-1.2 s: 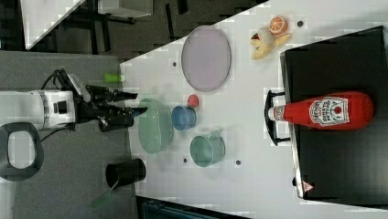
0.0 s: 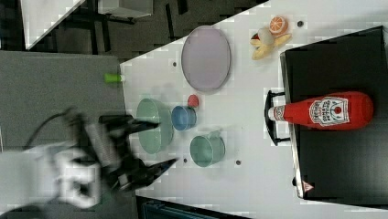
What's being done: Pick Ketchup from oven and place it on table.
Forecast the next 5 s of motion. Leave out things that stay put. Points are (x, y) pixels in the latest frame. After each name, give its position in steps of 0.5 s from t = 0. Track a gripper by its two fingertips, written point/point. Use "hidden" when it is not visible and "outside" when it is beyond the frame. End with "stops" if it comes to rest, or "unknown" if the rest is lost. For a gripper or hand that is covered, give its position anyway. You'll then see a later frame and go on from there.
red ketchup bottle: (327, 111) (327, 111) (327, 111) (327, 111) (328, 107) (328, 103) (291, 101) (240, 100) (186, 96) (146, 92) (175, 99)
black robot gripper: (160, 125)/(178, 159) (226, 111)/(240, 150) (282, 100)/(291, 143) (323, 93)/(324, 137) (324, 89)/(325, 130) (324, 85)/(325, 123) (287, 82)/(292, 120) (235, 81)/(246, 119) (181, 81)/(197, 113) (143, 85)/(161, 105) (171, 92)/(188, 112)

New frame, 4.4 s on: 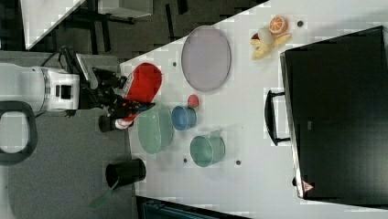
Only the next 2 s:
red ketchup bottle: (141, 91) (169, 98) (197, 105) (225, 111) (244, 112)
black robot gripper: (137, 83)/(155, 104) (165, 91)/(182, 110) (193, 98)/(209, 117) (218, 105)/(232, 123) (214, 106)/(226, 126)

